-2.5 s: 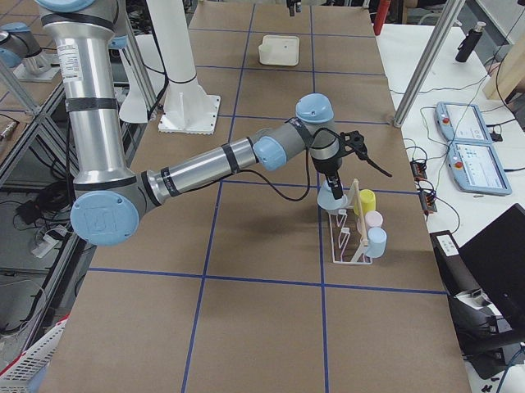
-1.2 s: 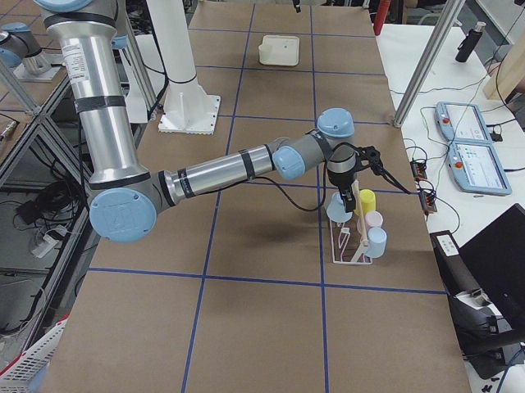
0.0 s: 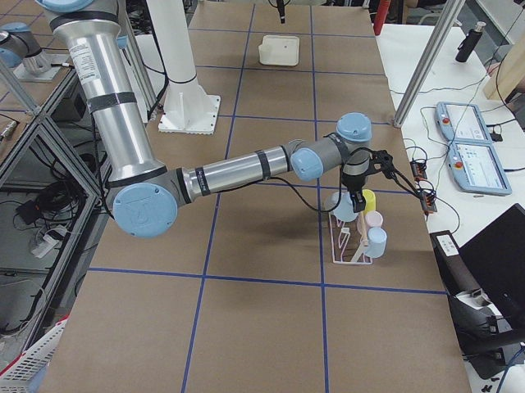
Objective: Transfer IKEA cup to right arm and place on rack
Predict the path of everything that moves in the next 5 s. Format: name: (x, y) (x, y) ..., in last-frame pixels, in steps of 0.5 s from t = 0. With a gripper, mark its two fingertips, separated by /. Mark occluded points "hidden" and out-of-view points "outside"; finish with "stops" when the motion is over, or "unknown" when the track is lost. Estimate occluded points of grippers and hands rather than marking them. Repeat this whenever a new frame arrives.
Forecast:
light blue cup: (344, 207) (342, 209) (341, 214) (340, 219) stops
cream white cup: (266, 52) (266, 52) (266, 52) (266, 52) (266, 52) (266, 52) (265, 52) (264, 52) (271, 46) (278, 39) (280, 32)
robot's left gripper: (281, 18)/(282, 24) (279, 18)/(280, 24) (276, 18)/(277, 24) (267, 24)/(267, 31) (266, 30)/(266, 38) (265, 40)/(265, 48) (263, 45)/(262, 53) (262, 48)/(262, 49) (273, 35)/(273, 35) (279, 33)/(280, 33) (276, 31)/(277, 30)
robot's right gripper: (351, 195)/(356, 210) (348, 198)/(354, 214) (347, 201)/(352, 217) (345, 199)/(351, 216) (340, 180)/(348, 203) (326, 161)/(332, 184) (318, 153)/(323, 177) (315, 151)/(319, 174) (312, 146)/(315, 167) (304, 124)/(305, 145) (292, 85)/(289, 108)

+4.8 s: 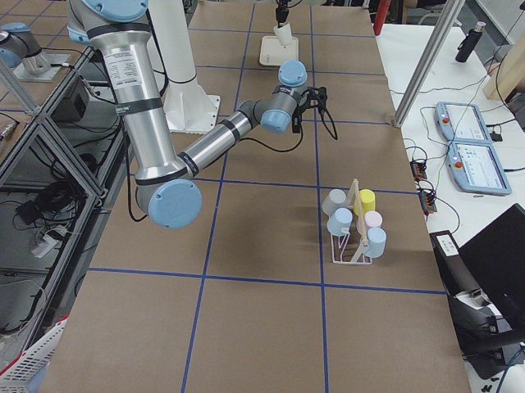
cream white cup: (283, 34) (273, 28) (264, 22) (268, 21) (267, 18) (266, 15) (264, 11) (262, 8) stops
robot's left gripper: (278, 32)/(278, 32) (267, 28)/(268, 28) (259, 22)/(259, 22) (264, 24)/(264, 24) (269, 24)/(270, 23) (262, 23)/(263, 22) (256, 11)/(257, 10) (252, 6)/(252, 5) (249, 3)/(250, 2) stops
robot's right gripper: (297, 101)/(295, 123) (283, 58)/(281, 81) (265, 32)/(266, 56) (256, 23)/(258, 47) (256, 19)/(258, 43) (256, 14)/(258, 38) (255, 6)/(257, 30) outside/(256, 22) outside/(256, 16) stops

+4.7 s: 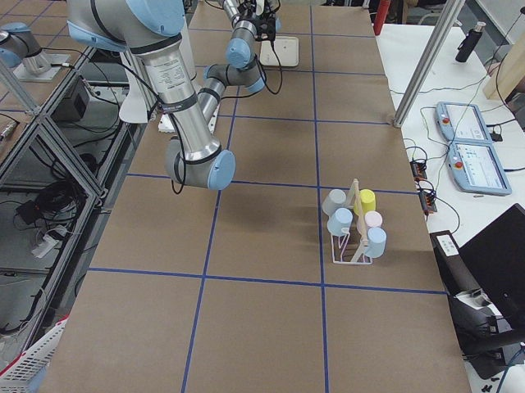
cream white cup: (259, 6) (259, 6) (260, 6) (260, 6) (281, 41) (303, 87) (311, 126) (316, 162) (321, 193) (327, 213) (332, 232)
robot's left gripper: (246, 4)/(247, 3) (245, 4)/(246, 3) (241, 7)/outside (245, 12)/outside (271, 28)/(280, 10) (288, 38)/(291, 25) (304, 29)/(305, 23) (317, 13)/(316, 15) (317, 6)/(316, 13) (312, 7)/(311, 15) (311, 7)/(310, 14)
robot's right gripper: outside/(257, 15) outside/(257, 12) outside/(257, 10) outside/(261, 12) (281, 34)/(282, 52) (299, 79)/(302, 97) (316, 116)/(319, 134) (325, 147)/(330, 165) (322, 186)/(327, 204) (331, 215)/(336, 234) (337, 223)/(342, 242)

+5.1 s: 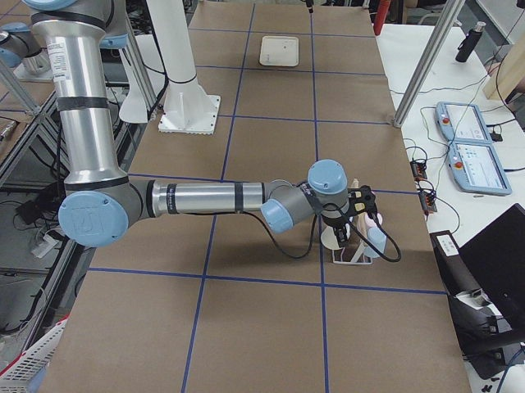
robot's right gripper: (338, 222)/(343, 242) (344, 223)/(349, 242) (347, 222)/(352, 241) (347, 220)/(352, 239) (348, 219)/(353, 238) (348, 218)/(354, 237) (348, 219)/(353, 238) (347, 221)/(352, 240) (345, 222)/(350, 240) (345, 219)/(353, 242) (347, 214)/(355, 237)

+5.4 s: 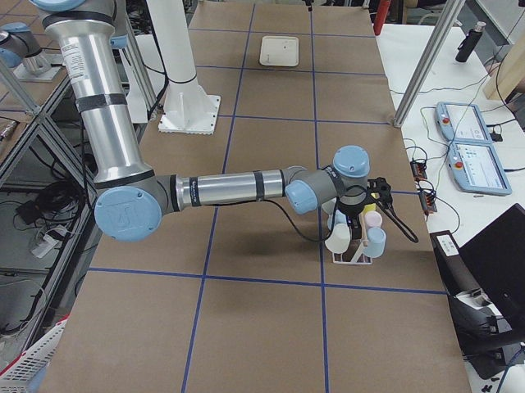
robot's left gripper: (311, 2)/(309, 11) outside outside outside outside outside stops
robot's right gripper: (346, 210)/(353, 234) (334, 210)/(340, 235) (319, 222)/(323, 248) (315, 225)/(318, 251) (314, 224)/(317, 250) (312, 225)/(315, 251) (311, 225)/(314, 252) (312, 224)/(316, 250) (309, 222)/(313, 247) (305, 218)/(309, 243) (304, 215)/(308, 241)

